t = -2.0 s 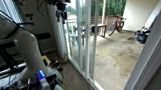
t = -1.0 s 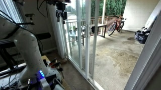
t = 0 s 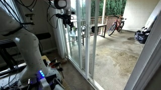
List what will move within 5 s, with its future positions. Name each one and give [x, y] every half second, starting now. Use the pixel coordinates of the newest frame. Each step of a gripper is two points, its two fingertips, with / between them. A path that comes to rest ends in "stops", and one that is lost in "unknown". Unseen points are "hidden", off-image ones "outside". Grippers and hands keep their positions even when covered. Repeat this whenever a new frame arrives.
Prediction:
gripper: [71, 31]/[66, 28] [74, 35]/[70, 33] [76, 35]/[71, 33] [78, 34]/[73, 33] [80, 33]/[76, 32] [80, 34]/[76, 33] [80, 33]/[76, 33] [81, 33]/[77, 32] stops

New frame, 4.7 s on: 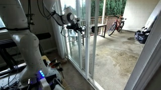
gripper: [82, 34]/[78, 33] [82, 33]/[78, 32] [85, 32]/[80, 31] [85, 32]/[81, 31] [86, 33]/[83, 32] [86, 33]/[83, 32] [86, 33]/[83, 32] [87, 35]/[84, 33] [87, 36]/[84, 33] [86, 40]/[84, 36] [86, 46]/[85, 41]

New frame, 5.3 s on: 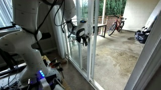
gripper: [86, 46]/[84, 42] [84, 43]/[81, 40] [84, 40]/[80, 37] [83, 37]/[79, 35] [83, 36]/[78, 34] [82, 34]/[77, 33] [79, 33]/[77, 32] [79, 32]/[78, 32] [81, 31]/[81, 31] [83, 31]/[82, 30] [83, 31]/[82, 31]

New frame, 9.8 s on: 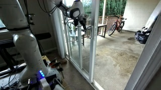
white-framed sliding glass door: [81, 35] [82, 36] [85, 37] [87, 38] [88, 39] stops
gripper: [86, 32]/[86, 32] [88, 32]/[88, 31] [91, 33]/[90, 30] [94, 35]/[92, 31] [95, 41]/[92, 38] [93, 44]/[88, 41] [93, 44]/[88, 42] [93, 44]/[88, 41] [94, 44]/[89, 43] [91, 46]/[86, 44] [90, 42]/[85, 41]

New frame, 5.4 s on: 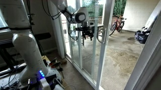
gripper: [91, 41]/[86, 40] [91, 40]/[86, 39] [93, 40]/[87, 39] [94, 41]/[88, 39] [96, 42]/[90, 39] [106, 43]/[99, 40] [104, 46]/[97, 43] [95, 48]/[88, 46] [89, 48]/[85, 47] [88, 42]/[87, 42] [92, 38]/[92, 38]

